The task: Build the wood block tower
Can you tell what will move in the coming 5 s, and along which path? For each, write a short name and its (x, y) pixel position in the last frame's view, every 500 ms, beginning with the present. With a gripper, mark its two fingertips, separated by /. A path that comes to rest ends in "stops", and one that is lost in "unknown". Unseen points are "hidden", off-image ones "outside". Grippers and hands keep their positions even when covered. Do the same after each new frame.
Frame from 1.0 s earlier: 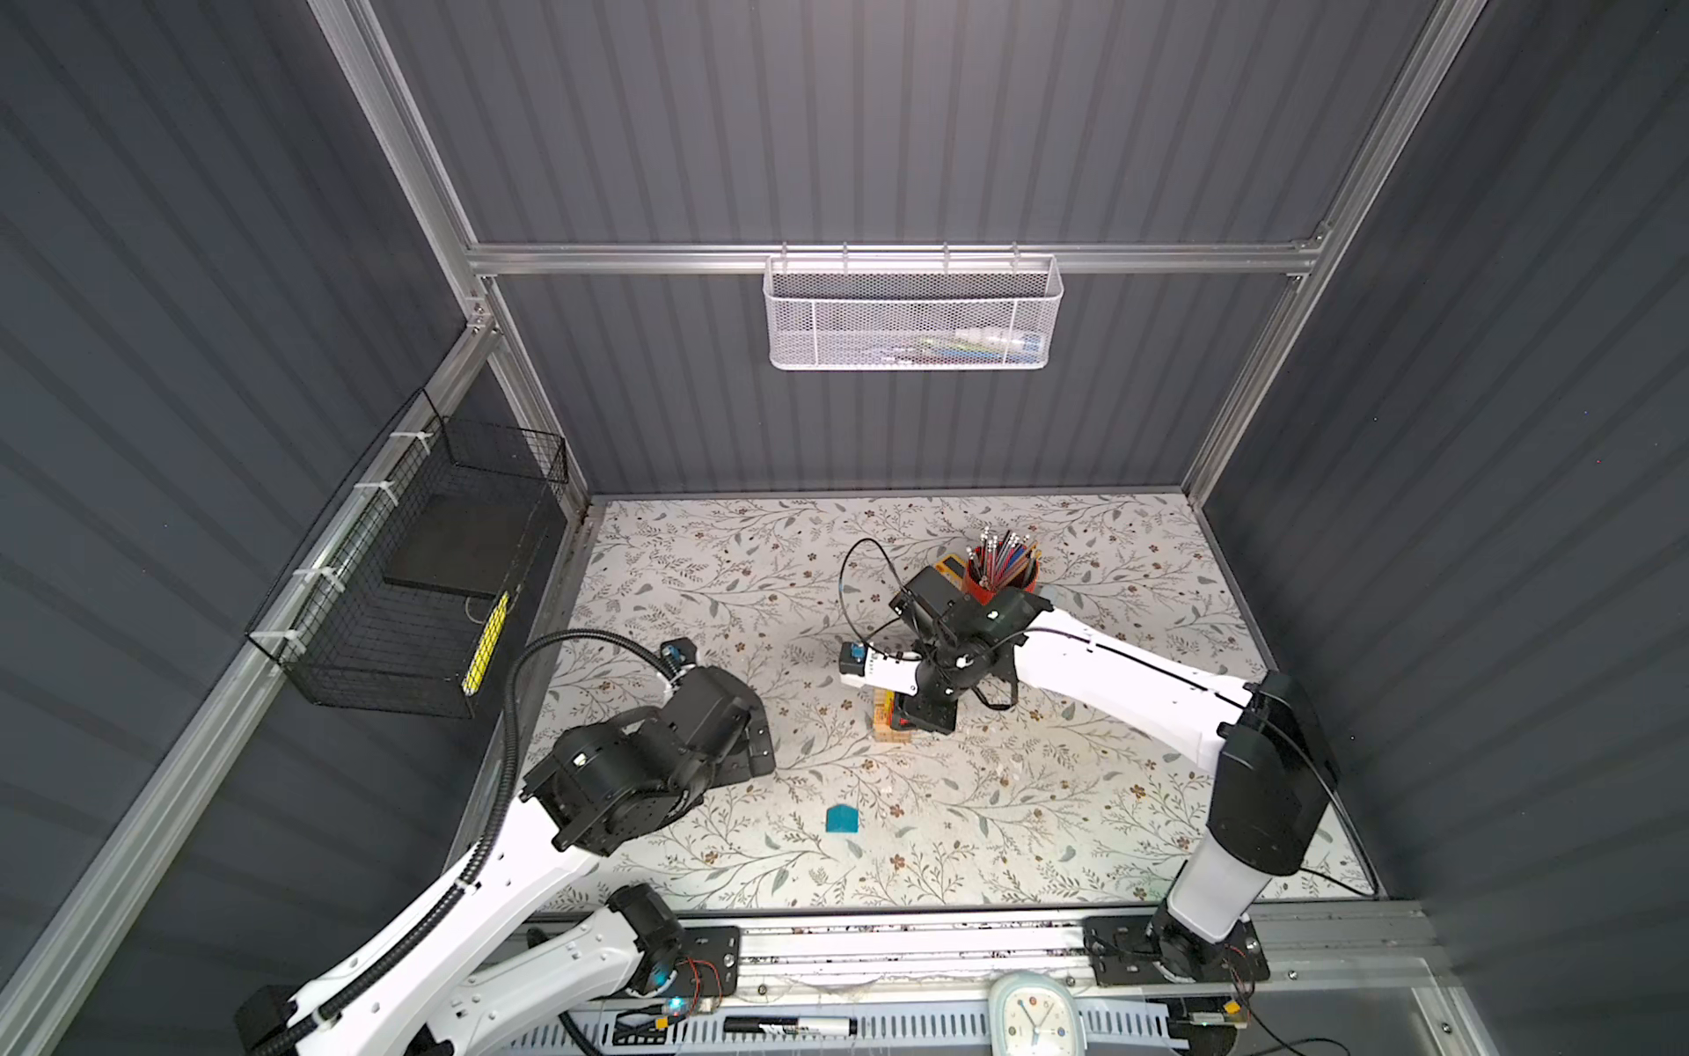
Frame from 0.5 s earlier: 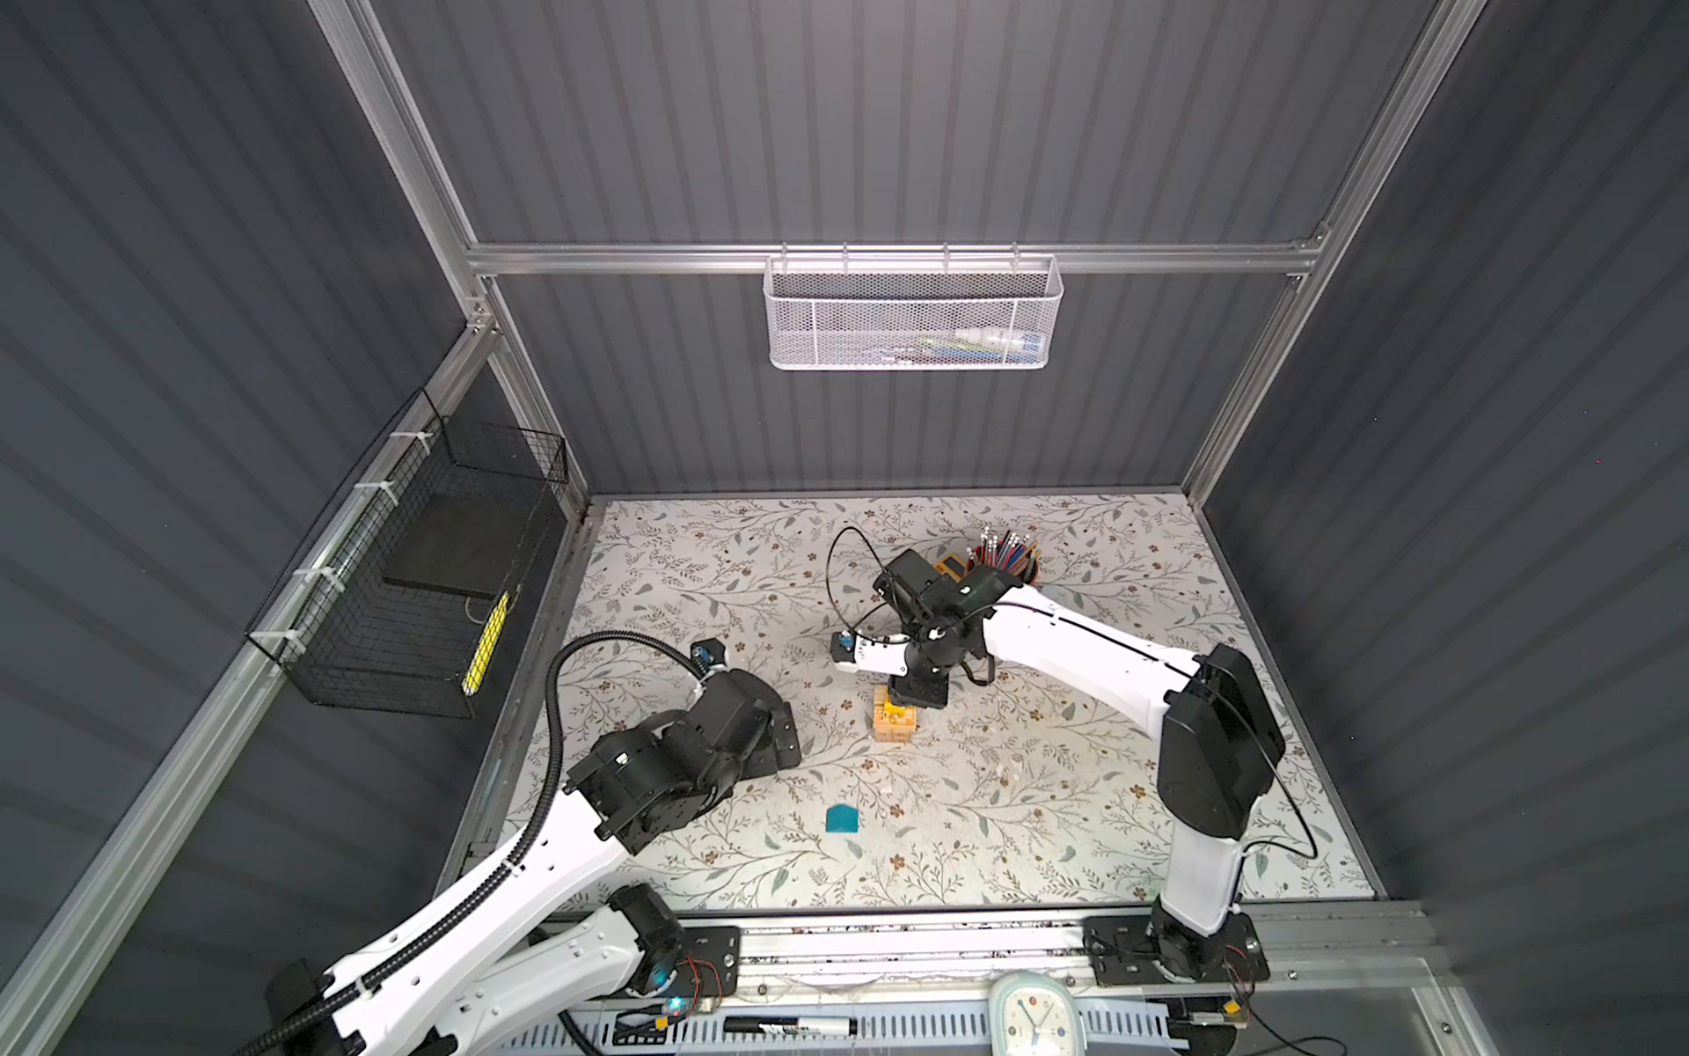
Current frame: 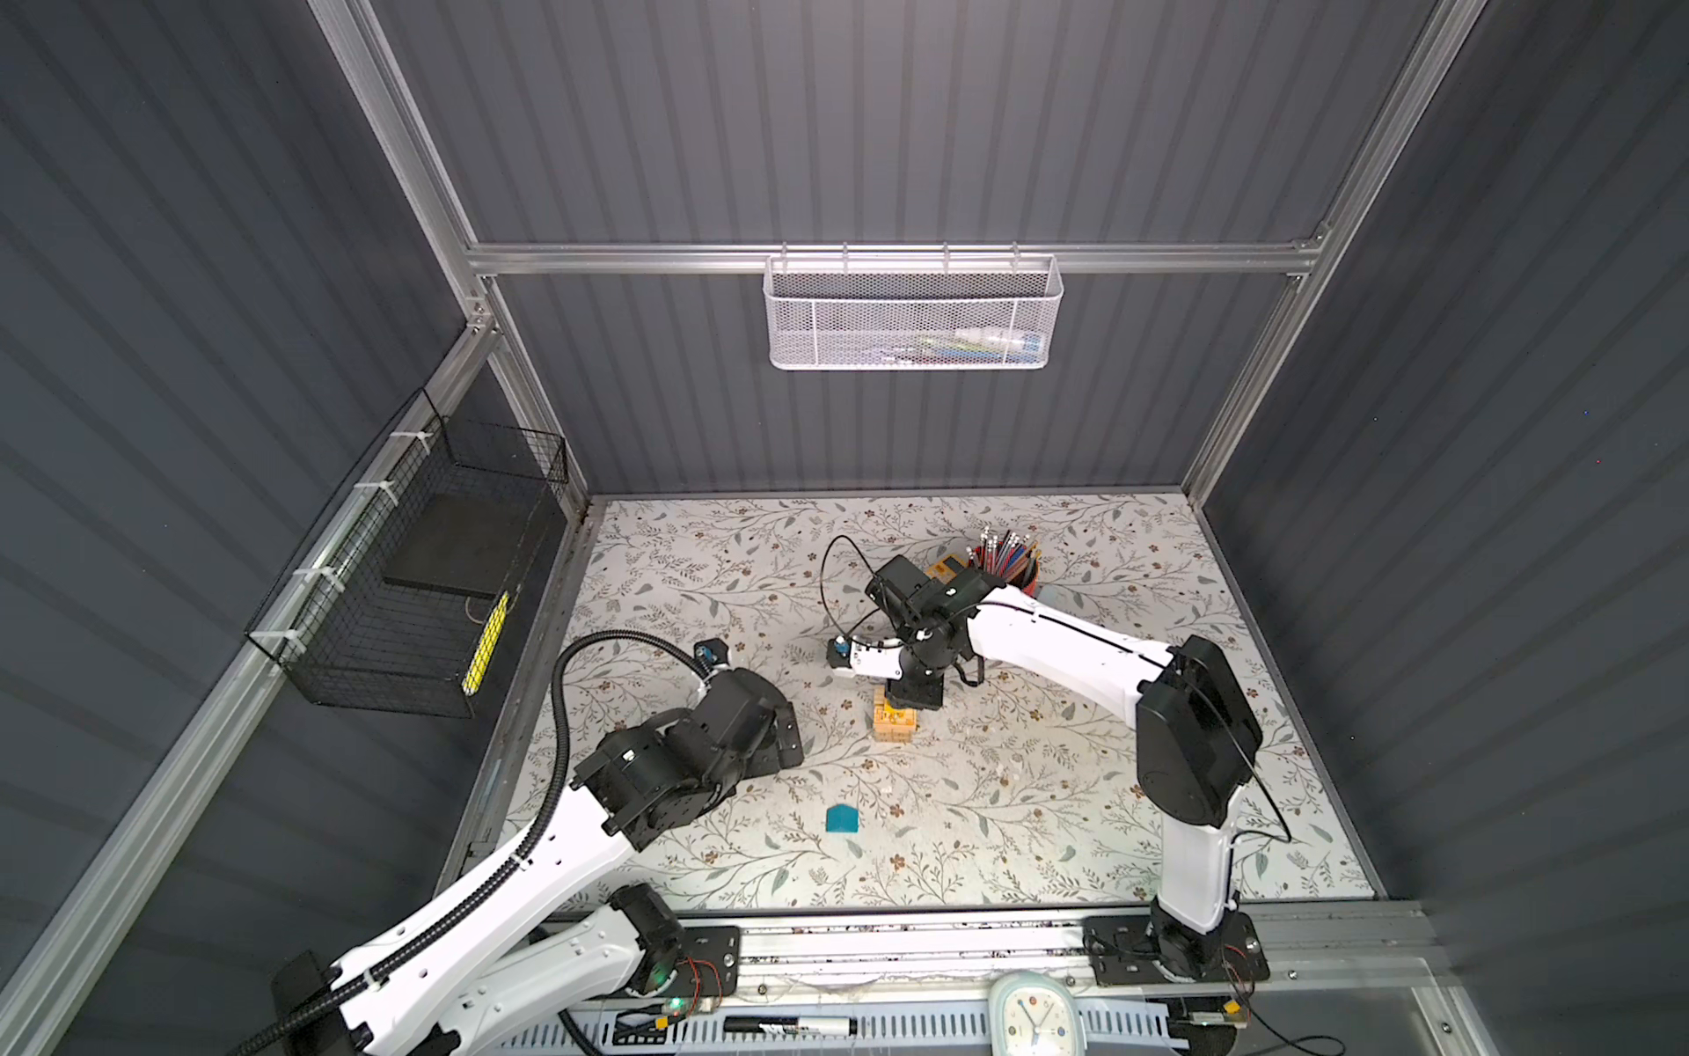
robot's left gripper: (717, 737)/(791, 723) (717, 738)/(791, 723) (717, 737)/(791, 723) (716, 737)/(790, 722) (714, 736)/(788, 722) (700, 743)/(775, 725) (685, 754)/(760, 731) (673, 763)/(748, 738) stops
robot's right gripper: (895, 707)/(896, 686) (895, 707)/(896, 686) (892, 708)/(894, 686) (890, 713)/(894, 681) (877, 667)/(899, 620) (869, 726)/(901, 682) (845, 793)/(868, 749) (833, 832)/(846, 789) (837, 839)/(844, 807) stops

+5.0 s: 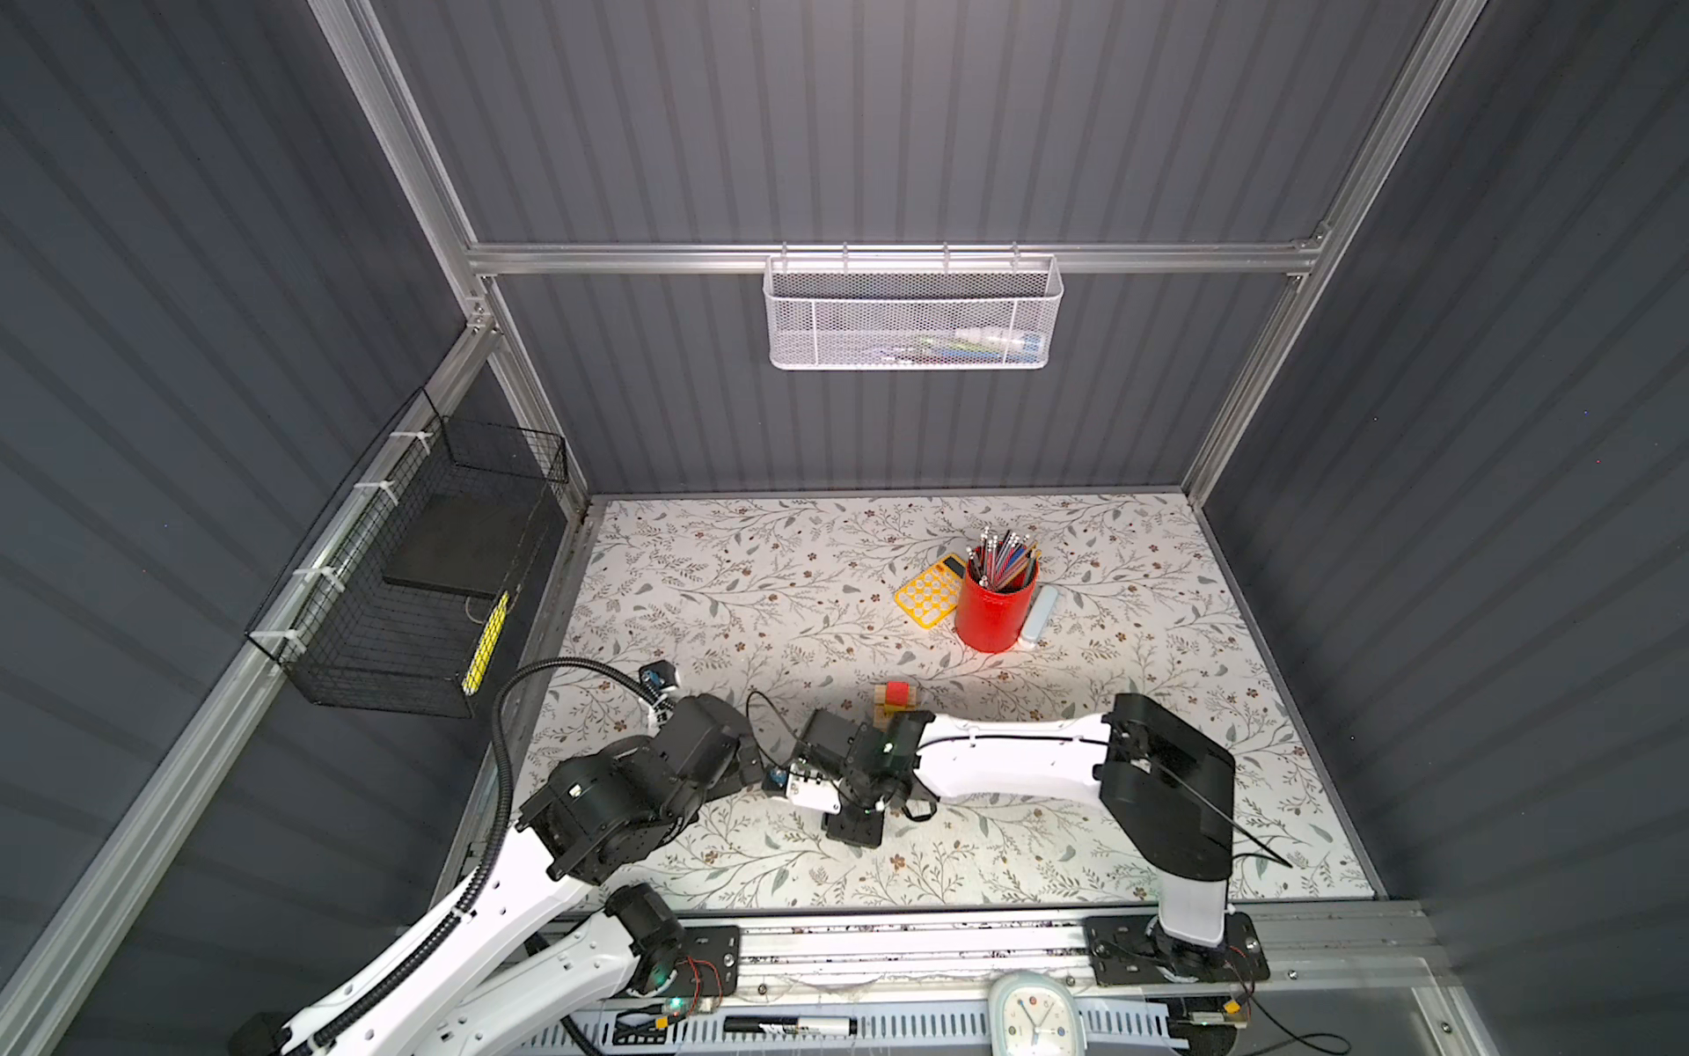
teal wood block: hidden (874, 755) hidden hidden hidden hidden hidden hidden (897, 689) stops
robot's left gripper: (672, 762)/(748, 737) (669, 761)/(746, 738) (701, 743)/(776, 724) (711, 739)/(785, 720) (711, 739)/(785, 720) (711, 738)/(784, 719) (711, 738)/(784, 719) (711, 738)/(784, 719) (710, 739)/(784, 720) (691, 687)/(762, 667) (614, 687)/(678, 671)
robot's right gripper: (834, 833)/(837, 810) (869, 769)/(872, 746) (887, 715)/(890, 694) (892, 703)/(895, 683) (892, 700)/(894, 680) (893, 700)/(895, 680) (891, 700)/(893, 680) (889, 703)/(893, 673) (884, 675)/(897, 630) (1031, 622)/(1102, 605) (1127, 656)/(1194, 677)

